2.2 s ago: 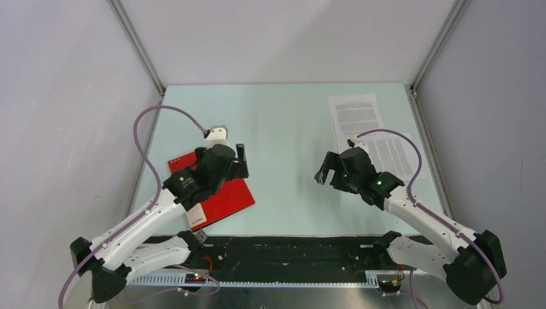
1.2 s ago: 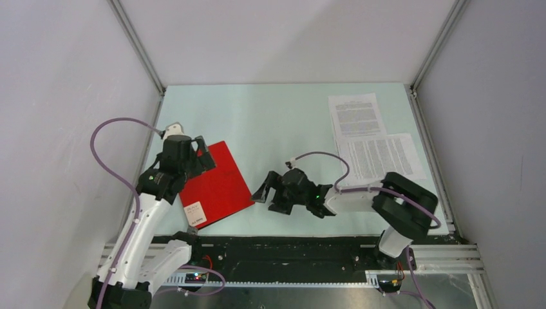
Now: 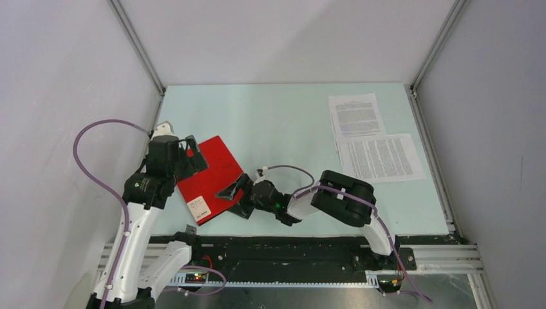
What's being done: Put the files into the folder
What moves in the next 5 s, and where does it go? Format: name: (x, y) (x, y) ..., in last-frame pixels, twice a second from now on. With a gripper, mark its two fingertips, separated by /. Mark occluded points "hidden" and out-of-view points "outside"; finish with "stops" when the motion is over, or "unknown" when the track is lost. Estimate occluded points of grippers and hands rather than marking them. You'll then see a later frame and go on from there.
red folder with black inside: (208, 179) (206, 172) (207, 167) (220, 157) (236, 158) (252, 164) (260, 169) (256, 175) (252, 181) stops
robot's left gripper: (177, 169)/(202, 159) (178, 169)/(203, 158) (178, 169)/(202, 157) (183, 161)/(204, 145) (198, 128)/(221, 114) (187, 143)/(212, 131) (181, 151)/(205, 138) (201, 168)/(223, 154) (247, 163)/(260, 157) (255, 169)/(262, 166) (256, 172)/(257, 172)
robot's right gripper: (216, 194)/(227, 207) (222, 177)/(229, 190) (227, 181)/(228, 182) (236, 171)/(236, 171) (265, 165)/(265, 165) (262, 191)/(267, 187) (234, 229)/(245, 214) (246, 233)/(259, 218) (293, 179)/(311, 177) (310, 181)/(327, 182) (312, 182)/(329, 183)

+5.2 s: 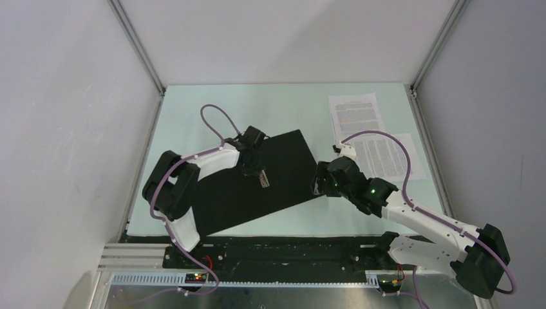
red folder with black inside: (253, 182) (253, 185) (253, 188) (253, 190) (262, 194) (268, 196) (268, 196) (268, 196) (280, 197) stops
robot's left gripper: (258, 174)/(259, 174) (253, 185)/(260, 184) (235, 183)/(246, 179) (252, 187)/(254, 186) (265, 191)/(265, 191) (280, 189)/(283, 187) (258, 180)/(264, 177) (253, 182)/(265, 176) (263, 181)/(274, 177) (275, 180)/(283, 177) (278, 181)/(284, 180)
robot's right gripper: (312, 184)/(329, 185) (305, 192)/(322, 193) (272, 195)/(288, 194) (289, 185)/(304, 186) (299, 188)/(314, 189) (297, 189)/(312, 190) (274, 199)/(289, 198) (273, 201)/(288, 197) (285, 201)/(291, 199) (287, 196)/(297, 194) (291, 196)/(301, 196)

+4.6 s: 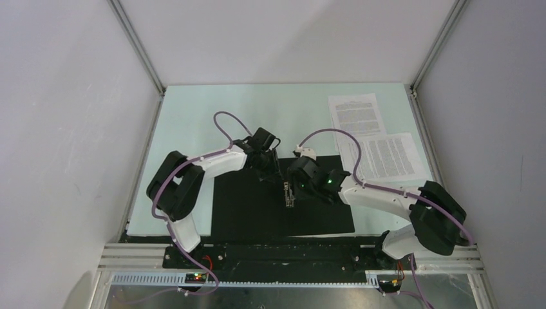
robot's right gripper: (288, 193)/(298, 192) (291, 197)/(301, 197) (291, 198)/(301, 198) (291, 198)/(300, 198) (290, 199)/(300, 198) (285, 203)/(293, 203) (286, 206)/(289, 205) (287, 206)/(288, 206) (289, 206)/(289, 206) (289, 203)/(290, 203) (285, 195)/(290, 195)

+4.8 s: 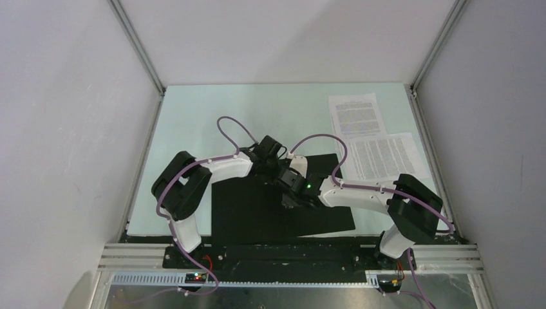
robot's left gripper: (281, 181)/(281, 181) (282, 177)/(282, 177) (287, 169)/(287, 169) (257, 144)/(258, 143) (248, 156)/(250, 155) (246, 160)/(249, 159) (246, 160)/(249, 159) (247, 160)/(249, 159) (246, 163)/(250, 162) (248, 164)/(252, 163) (270, 186)/(275, 186)
robot's right gripper: (286, 198)/(289, 198) (284, 191)/(294, 191) (285, 188)/(297, 187) (286, 197)/(290, 196) (280, 179)/(285, 178) (295, 179)/(300, 178) (283, 200)/(283, 200) (273, 184)/(274, 184) (264, 167)/(268, 168) (260, 162)/(264, 163) (282, 135)/(289, 137)

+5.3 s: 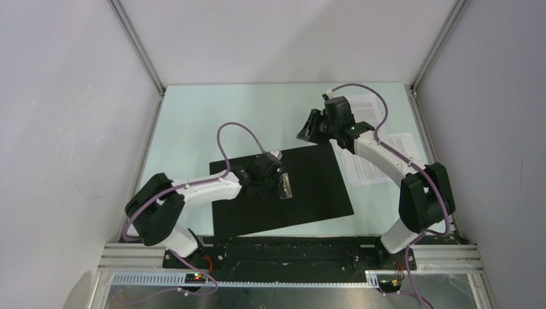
red folder with black inside: (278, 190) (278, 190) (278, 190) (278, 190) (275, 188) (270, 186) (256, 183) (243, 181) (230, 179) stops
robot's left gripper: (281, 195)/(285, 195) (287, 182)/(291, 181) (284, 168)/(288, 167) (280, 165)/(287, 163) (278, 174)/(294, 174) (276, 174)/(289, 176) (244, 164)/(256, 166) (219, 164)/(234, 165) (220, 156)/(236, 158) (236, 129)/(257, 129) (318, 128)/(336, 128)
robot's right gripper: (298, 137)/(305, 139) (308, 155)/(315, 158) (312, 159)/(319, 161) (316, 163)/(324, 165) (319, 161)/(334, 165) (323, 164)/(337, 168) (323, 166)/(337, 171) (313, 172)/(327, 176) (307, 169)/(321, 173) (339, 152)/(354, 162) (373, 154)/(382, 171)

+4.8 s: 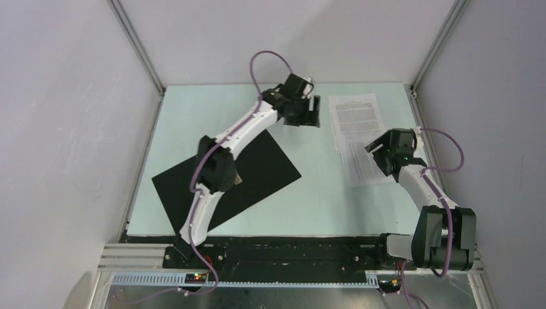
densely printed paper sheet: (383, 159) (383, 159) (383, 159) (383, 159) (383, 159) (372, 154) (360, 149) (359, 149) (350, 146) (338, 142) (332, 140)
robot's left gripper: (299, 124)/(318, 125) (330, 130)/(346, 128) (329, 142)/(343, 138) (325, 146)/(339, 142) (322, 138)/(336, 134) (311, 133)/(325, 127) (307, 134)/(321, 127) (307, 142)/(321, 136) (309, 143)/(323, 137) (306, 141)/(320, 135) (303, 142)/(316, 135)
robot's right gripper: (367, 148)/(379, 163) (372, 164)/(380, 182) (392, 153)/(398, 172) (417, 167)/(421, 189) (418, 161)/(421, 182) (403, 143)/(413, 163) (384, 135)/(398, 152) (403, 147)/(413, 167) (388, 142)/(397, 161) (368, 130)/(379, 147) (362, 138)/(373, 155)

